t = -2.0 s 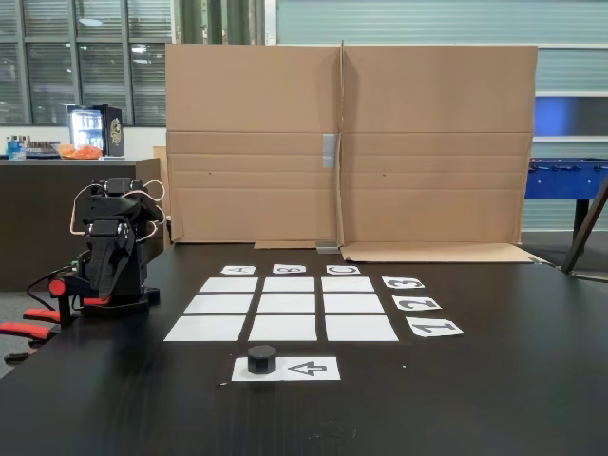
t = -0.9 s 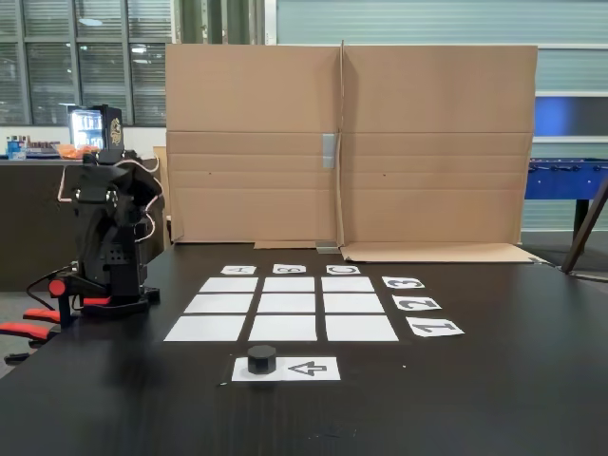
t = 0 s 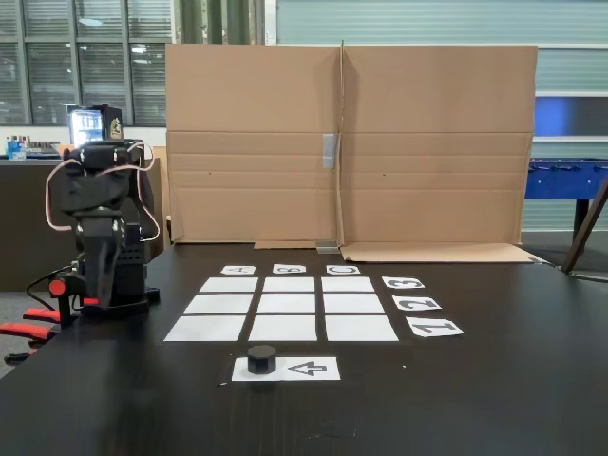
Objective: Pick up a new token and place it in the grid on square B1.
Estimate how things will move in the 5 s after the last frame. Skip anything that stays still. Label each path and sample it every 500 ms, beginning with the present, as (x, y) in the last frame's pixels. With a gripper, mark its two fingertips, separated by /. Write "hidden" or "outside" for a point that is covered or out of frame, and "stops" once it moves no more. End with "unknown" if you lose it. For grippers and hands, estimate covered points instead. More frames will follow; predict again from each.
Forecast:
black robot gripper: (104, 308)/(105, 297) (127, 318)/(125, 306) (167, 323)/(160, 310) (205, 329)/(195, 317) (234, 340)/(221, 329) (254, 349)/(238, 338) (268, 357)/(249, 346) (281, 366)/(260, 355) (277, 370)/(260, 358) (268, 373)/(257, 360) (263, 374)/(256, 362)

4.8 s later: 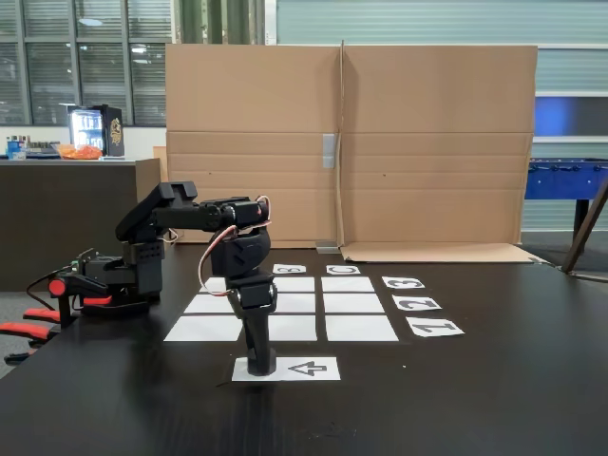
black cylindrical token: (262, 361) (262, 360) (263, 350) (261, 292) (252, 231) (258, 222) (257, 266) (261, 308) (273, 317) (279, 320) (281, 320)
black robot gripper: (263, 374)/(256, 362) (263, 373)/(256, 362) (263, 362)/(256, 353) (260, 303)/(252, 299) (252, 237)/(242, 239) (262, 227)/(250, 231) (261, 273)/(251, 272) (265, 316)/(255, 313) (278, 325)/(266, 320) (285, 329)/(272, 323) (287, 329)/(273, 323)

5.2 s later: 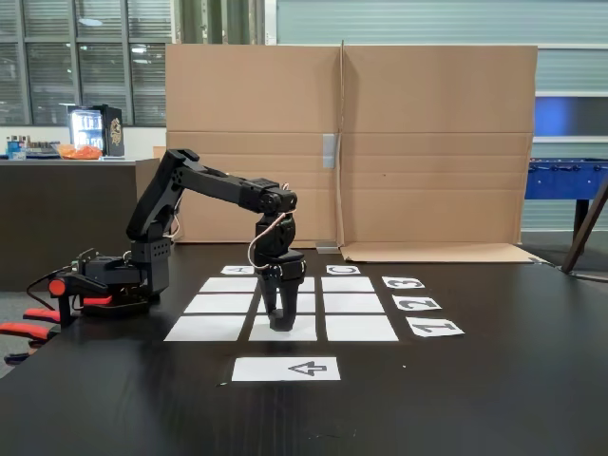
black robot gripper: (288, 329)/(273, 323) (288, 305)/(270, 302) (289, 280)/(268, 281) (261, 229)/(245, 237) (187, 197)/(179, 199) (110, 169)/(115, 180) (95, 202)/(105, 223) (96, 254)/(101, 258) (100, 269)/(104, 272) (103, 285)/(107, 285) (106, 297)/(110, 295)

